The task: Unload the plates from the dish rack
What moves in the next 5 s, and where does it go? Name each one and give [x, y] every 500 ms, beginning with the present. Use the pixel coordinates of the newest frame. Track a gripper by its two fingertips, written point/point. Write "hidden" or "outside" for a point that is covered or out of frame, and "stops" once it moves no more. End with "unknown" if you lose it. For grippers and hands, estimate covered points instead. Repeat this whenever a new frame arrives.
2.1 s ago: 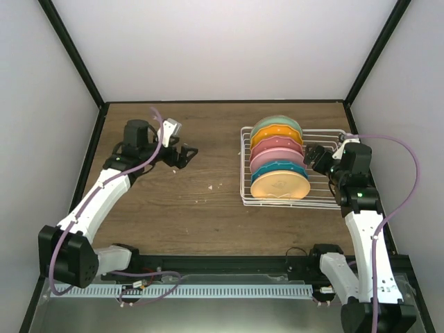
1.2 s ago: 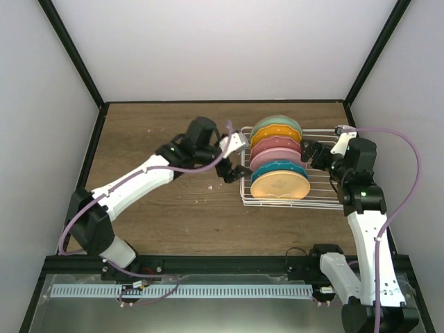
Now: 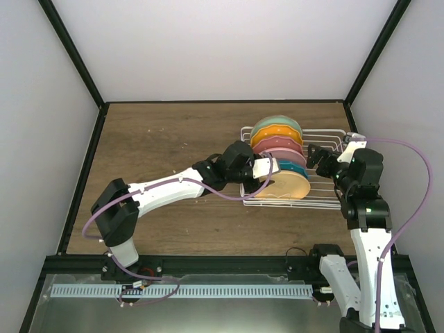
plain yellow plate: [280, 186] [280, 186] [280, 185] [282, 179] [271, 149] [234, 133] [205, 139] [205, 150] [205, 156] [206, 155] [207, 150]
robot's left gripper: [269, 167]/[274, 183] [271, 172]/[274, 184] [273, 173]/[274, 177] [274, 167]/[275, 171] [268, 150]/[270, 153] [206, 103]/[208, 105] [189, 132]/[191, 133] [190, 144]/[192, 144] [190, 151]/[191, 151] [191, 152]/[193, 152] [190, 148]/[197, 146]

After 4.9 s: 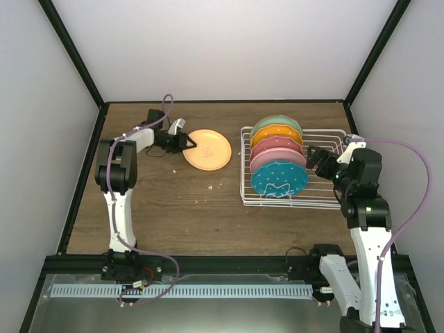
blue polka-dot plate: [280, 178] [280, 178] [280, 178] [280, 178] [280, 178] [280, 178] [280, 178] [280, 178] [278, 177] [277, 174] [279, 165]
robot's left gripper: [190, 148]/[196, 146] [186, 145]/[199, 139] [167, 115]/[187, 117] [230, 146]/[235, 168] [247, 156]/[248, 173] [260, 163]/[259, 179] [266, 162]/[266, 176] [267, 165]/[267, 175] [267, 165]/[268, 171] [268, 161]/[270, 166] [270, 151]/[272, 156]
robot's right gripper: [310, 147]/[337, 156] [311, 149]/[338, 160] [312, 149]/[339, 160] [313, 150]/[339, 161] [313, 150]/[339, 160] [315, 153]/[342, 163] [315, 155]/[342, 165] stops

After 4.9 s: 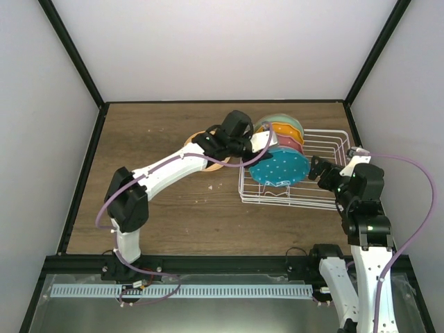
blue polka-dot plate: [279, 167] [280, 153] [229, 96] [141, 105] [140, 145] [143, 148] [144, 151] stops
robot's left gripper: [270, 151]/[272, 157] [270, 130]/[272, 135] [208, 79]/[212, 82] [117, 105]/[121, 102] [119, 148]/[122, 145] [125, 153]/[126, 149] [122, 163]/[132, 146] [110, 141]/[126, 125] [238, 108]/[247, 134] [257, 143]/[257, 166] [262, 147]/[263, 165]
robot's right gripper: [314, 157]/[342, 167] [317, 155]/[344, 165] [316, 152]/[343, 163] [313, 150]/[339, 161] [310, 149]/[336, 160] [311, 149]/[336, 160] [311, 150]/[337, 160] [312, 151]/[338, 162] [312, 152]/[338, 163] [317, 155]/[344, 166] [317, 155]/[345, 166]

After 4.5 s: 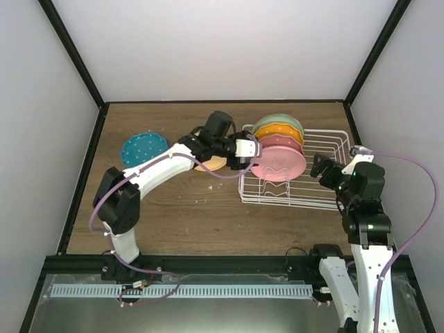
plain pink plate: [277, 164] [278, 163] [278, 163] [279, 143] [264, 113] [181, 92] [197, 124] [204, 136] [205, 143] [208, 149] [205, 151]
robot's left gripper: [258, 144]/[257, 166] [263, 147]/[264, 164] [265, 150]/[265, 152] [269, 136]/[270, 138] [239, 87]/[241, 89] [164, 110]/[165, 110] [178, 134]/[179, 133] [187, 146]/[188, 145] [189, 152]/[190, 151] [188, 156]/[194, 151] [179, 148]/[191, 142]

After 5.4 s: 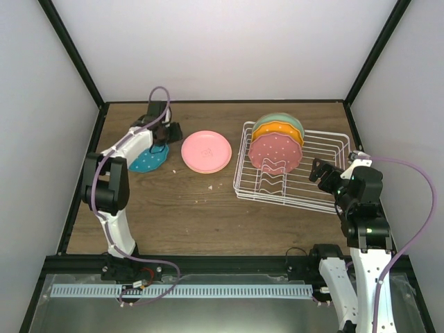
pink polka-dot plate: [275, 153] [275, 153] [275, 153] [275, 153] [273, 153] [279, 143] [284, 105] [169, 61] [131, 133] [137, 140] [140, 144]
robot's left gripper: [171, 137]/[183, 133] [252, 120]/[256, 132] [260, 134]/[262, 148] [260, 137]/[263, 150] [261, 136]/[262, 139] [263, 126]/[265, 129] [259, 89]/[262, 91] [130, 63]/[133, 62] [115, 146]/[116, 144] [122, 154]/[123, 152] [128, 157]/[129, 154]
robot's right gripper: [316, 160]/[342, 171] [315, 159]/[342, 170] [317, 161]/[344, 172] [317, 161]/[344, 172] [317, 161]/[344, 173] [317, 161]/[344, 172] [316, 161]/[343, 172] [313, 160]/[339, 171] [308, 159]/[333, 170] stops

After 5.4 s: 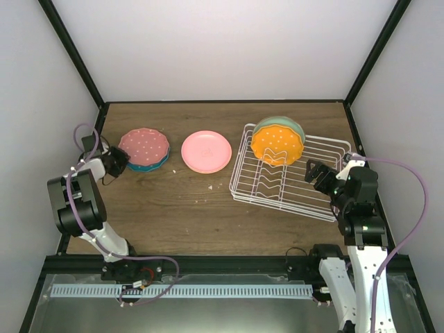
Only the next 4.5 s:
robot's left gripper: [128, 159]/[129, 156] [129, 161]/[132, 155] [125, 165]/[133, 153] [114, 154]/[126, 143] [242, 90]/[250, 104] [256, 109]/[262, 123] [260, 118]/[263, 127] [262, 125]/[265, 134] [262, 125]/[265, 134] [263, 128]/[264, 130]
robot's right gripper: [309, 161]/[333, 172] [308, 160]/[332, 172] [308, 160]/[332, 171] [308, 160]/[332, 172] [309, 162]/[333, 173] [316, 165]/[342, 177] stops

